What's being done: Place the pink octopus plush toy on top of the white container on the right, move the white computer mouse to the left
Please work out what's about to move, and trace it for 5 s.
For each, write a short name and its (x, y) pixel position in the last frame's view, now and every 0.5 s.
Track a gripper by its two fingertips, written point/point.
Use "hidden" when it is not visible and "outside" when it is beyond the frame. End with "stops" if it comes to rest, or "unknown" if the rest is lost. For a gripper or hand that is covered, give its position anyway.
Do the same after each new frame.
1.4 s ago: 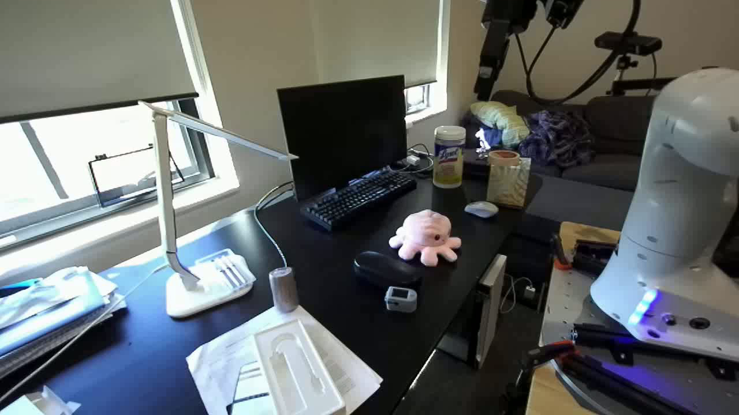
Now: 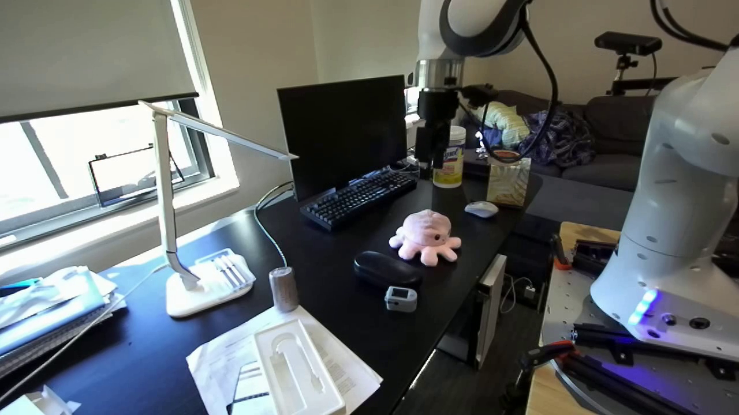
pink octopus plush toy: (425, 236) (425, 236) (425, 236) (425, 236) (421, 238) (415, 237) (422, 204) (441, 145) (459, 86) (459, 85) (456, 92)
gripper: (438, 169)/(425, 179) (431, 190)/(414, 203) (430, 208)/(411, 222) (437, 213)/(415, 226) (424, 220)/(404, 229) (415, 225)/(407, 228) (423, 203)/(421, 204) (458, 130)/(456, 131) (462, 70)/(460, 71) (458, 64)/(457, 65) (457, 83)/(455, 84)

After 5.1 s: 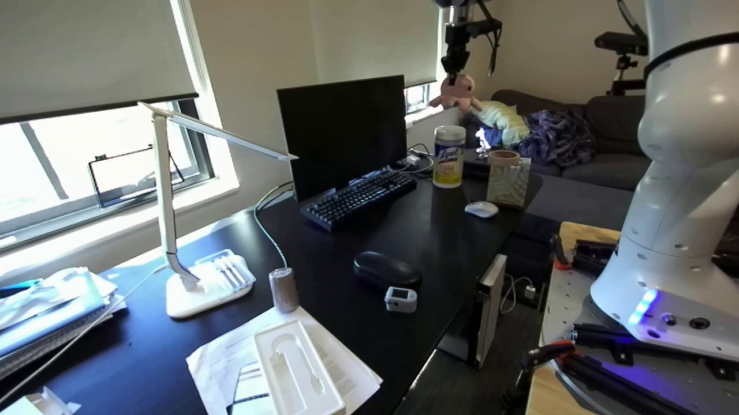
pink octopus plush toy: (456, 93) (452, 103) (448, 114) stops
gripper: (454, 85)/(453, 85) (442, 96)/(441, 97) (444, 109)/(443, 109) (446, 109)/(442, 111) (457, 85)/(445, 89) (451, 44)/(439, 49) (413, 49)/(408, 53) (420, 52)/(414, 55) (409, 90)/(400, 93) (393, 126)/(387, 131) (395, 127)/(389, 131)

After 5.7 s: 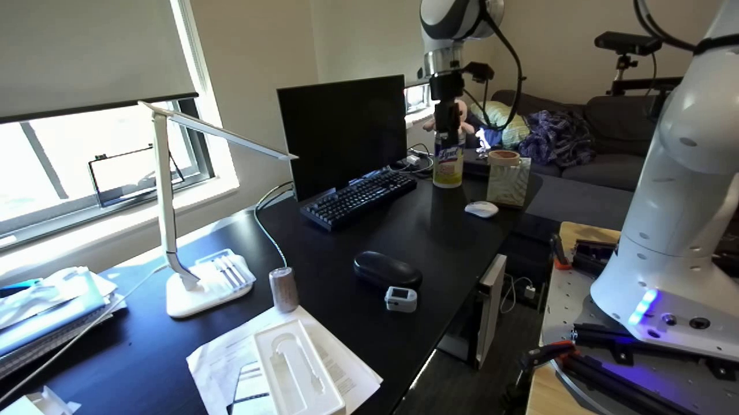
white computer mouse: (482, 209) (482, 209) (482, 209) (482, 209) (482, 209) (481, 209) (480, 210) (477, 211) (468, 206) (457, 197) (452, 188)
gripper: (455, 145)/(447, 149) (484, 151)/(477, 155) (486, 176)/(480, 185) (491, 177)/(480, 187) (507, 187)/(492, 198) (489, 197)/(474, 208) (487, 203)/(472, 213) (481, 207)/(471, 215) (471, 206)/(465, 214) (446, 187)/(443, 197) (443, 168)/(435, 174)

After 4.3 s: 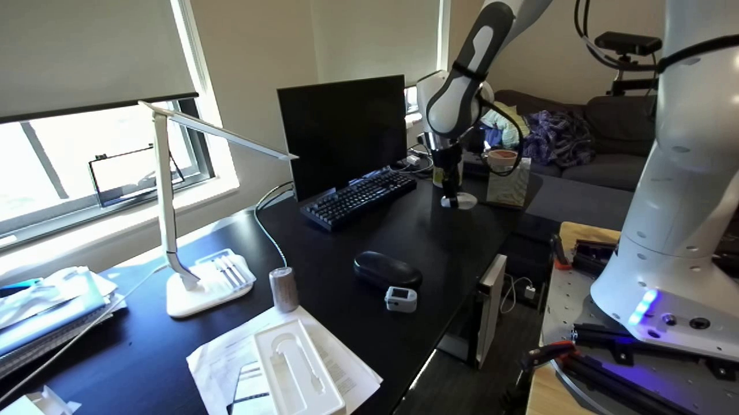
white computer mouse: (460, 201) (454, 192) (449, 183) (444, 176) (435, 186) (427, 196) (415, 206) (380, 213) (346, 220) (324, 227) (317, 232)
gripper: (458, 197)/(455, 207) (439, 175)/(434, 183) (448, 166)/(438, 171) (448, 173)/(438, 179) (434, 188)/(426, 195) (423, 191)/(416, 199) (416, 206)/(407, 213) (353, 204)/(343, 211) (346, 210)/(333, 216) (331, 227)/(312, 234) (327, 227)/(308, 235)

